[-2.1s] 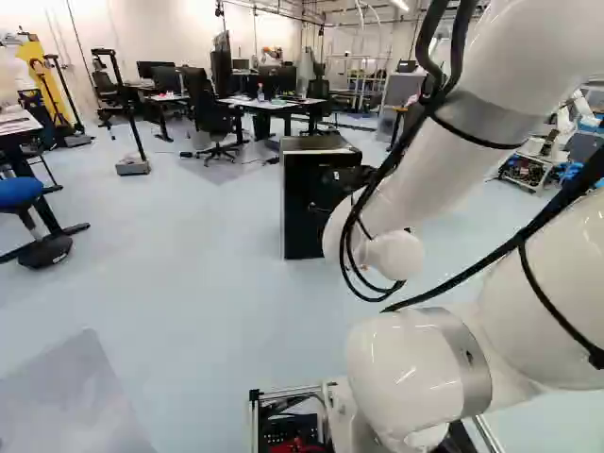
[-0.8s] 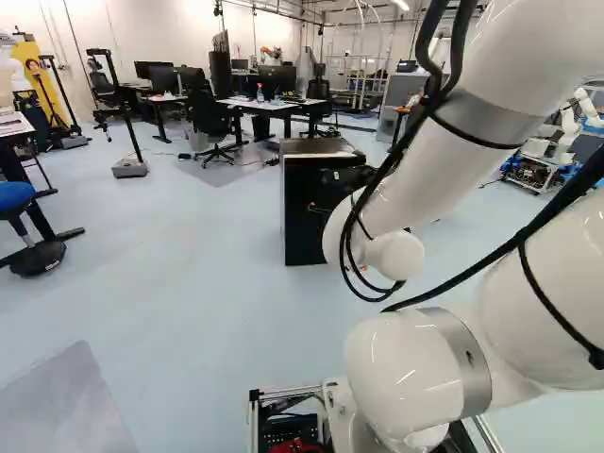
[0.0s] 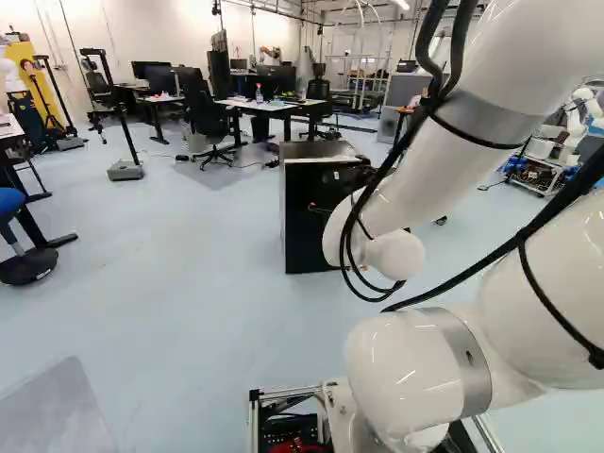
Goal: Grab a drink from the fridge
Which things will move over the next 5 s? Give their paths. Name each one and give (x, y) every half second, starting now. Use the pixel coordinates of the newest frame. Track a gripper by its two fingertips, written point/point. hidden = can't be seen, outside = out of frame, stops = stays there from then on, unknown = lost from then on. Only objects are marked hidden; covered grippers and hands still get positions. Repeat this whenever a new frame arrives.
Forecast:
black mini fridge door: (324, 217) (325, 221) (327, 226) (331, 230) (336, 235) (342, 239) (347, 243) stops
robot's right gripper: (312, 206)/(353, 205) (312, 206)/(353, 205) (312, 206)/(353, 205) (312, 206)/(353, 205) (312, 206)/(353, 205) (312, 206)/(353, 205) (312, 206)/(353, 205) (312, 206)/(353, 205) (308, 206)/(349, 204) (298, 202)/(338, 200) (290, 198)/(330, 197)

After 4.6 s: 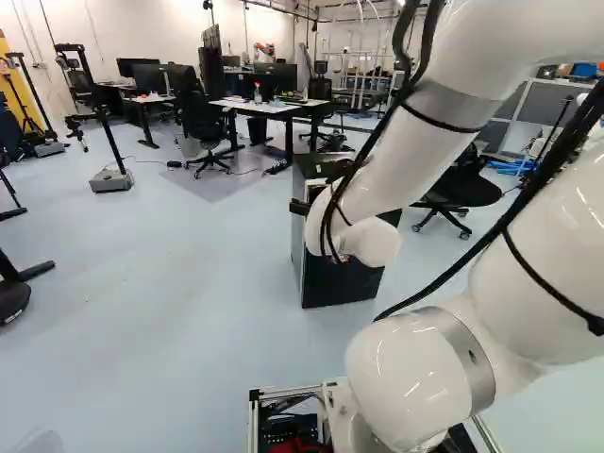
robot's right gripper: (296, 201)/(336, 199) (288, 196)/(328, 196) (282, 190)/(322, 192) (279, 185)/(318, 190) (278, 187)/(316, 193) (281, 189)/(319, 197) (289, 192)/(325, 201) (293, 196)/(328, 206) (295, 195)/(328, 207) (294, 191)/(325, 204) (295, 188)/(325, 202)

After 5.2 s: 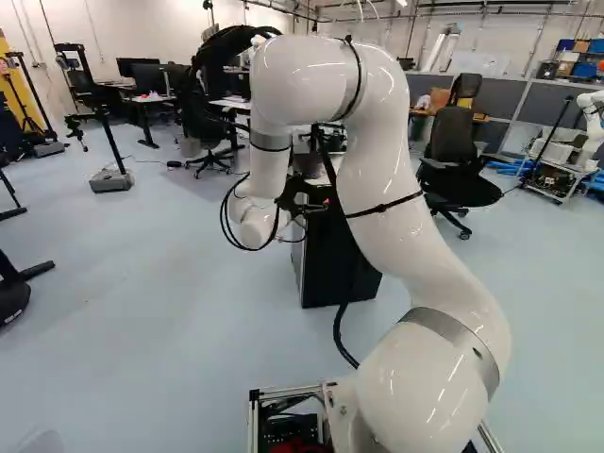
black mini fridge door: (349, 243) (349, 243) (349, 243) (349, 243) (349, 243) (349, 243) (350, 246) (352, 251) (353, 253) stops
robot's right gripper: (296, 188)/(326, 202) (301, 187)/(330, 201) (304, 187)/(333, 202) (307, 189)/(335, 204) (306, 190)/(335, 205) (308, 189)/(336, 205) (312, 191)/(340, 208) (316, 195)/(343, 212) (319, 199)/(347, 217) (323, 204)/(352, 222) (328, 208)/(358, 228)

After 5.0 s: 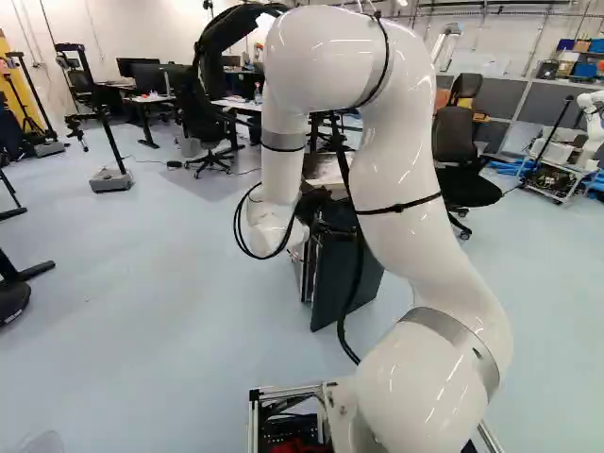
black mini fridge door: (355, 257) (357, 260) (360, 264) (362, 267) (366, 270) (371, 273) (376, 276) (382, 278) (389, 280) (395, 281) (401, 281)
robot's right gripper: (328, 208)/(358, 228) (333, 214)/(364, 234) (339, 218)/(371, 239) (346, 219)/(379, 241) (353, 222)/(389, 244) (363, 227)/(399, 251) (374, 232)/(411, 258) (387, 236)/(423, 265) (401, 239)/(434, 273) (413, 241)/(443, 277) (422, 239)/(448, 276)

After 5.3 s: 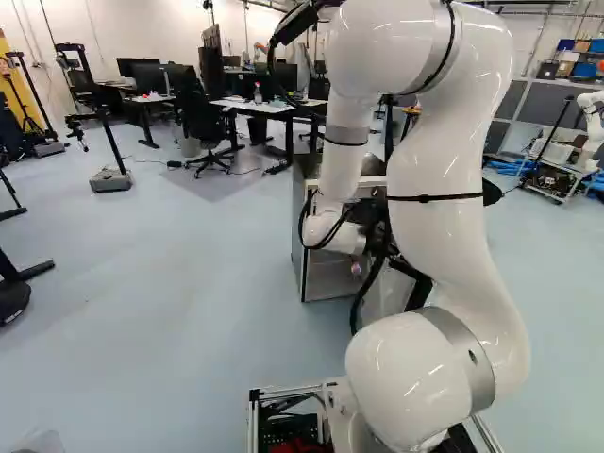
black mini fridge door: (405, 281) (409, 281) (414, 281) (421, 280) (427, 278) (432, 275) (437, 273) stops
robot's right gripper: (426, 238)/(451, 275) (434, 236)/(456, 273) (439, 236)/(459, 272) (448, 235)/(466, 273) (457, 234)/(472, 271) (464, 232)/(477, 269) (469, 231)/(480, 268) (477, 230)/(487, 266) (471, 227)/(486, 263) (448, 218)/(476, 250) (419, 211)/(456, 237)

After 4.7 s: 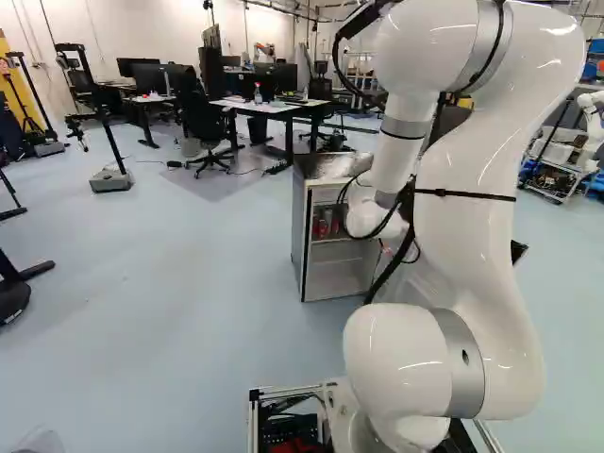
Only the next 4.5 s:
robot's right gripper: (437, 215)/(469, 244) (409, 209)/(447, 232) (386, 202)/(424, 218) (364, 199)/(401, 210) (351, 213)/(386, 221) (342, 221)/(376, 227) (329, 229)/(362, 231) (326, 236)/(357, 237) stops

